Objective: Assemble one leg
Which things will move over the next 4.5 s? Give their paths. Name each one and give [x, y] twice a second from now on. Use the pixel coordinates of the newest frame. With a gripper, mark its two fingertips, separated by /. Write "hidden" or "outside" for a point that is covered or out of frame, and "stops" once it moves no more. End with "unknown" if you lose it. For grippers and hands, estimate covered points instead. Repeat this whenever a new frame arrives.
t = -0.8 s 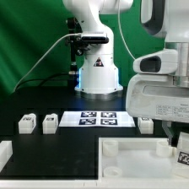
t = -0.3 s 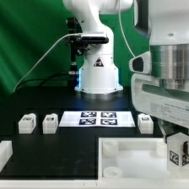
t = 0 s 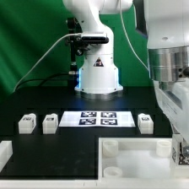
gripper: [182, 145]/[187, 152] [179, 142]/outside [166, 144]/outside [159, 149]/outside [171, 149]/outside [174, 147]/[181, 154] [179, 146]/[177, 153] [179, 143]/[177, 155] [183, 128]/[182, 141] [183, 129]/[182, 142]

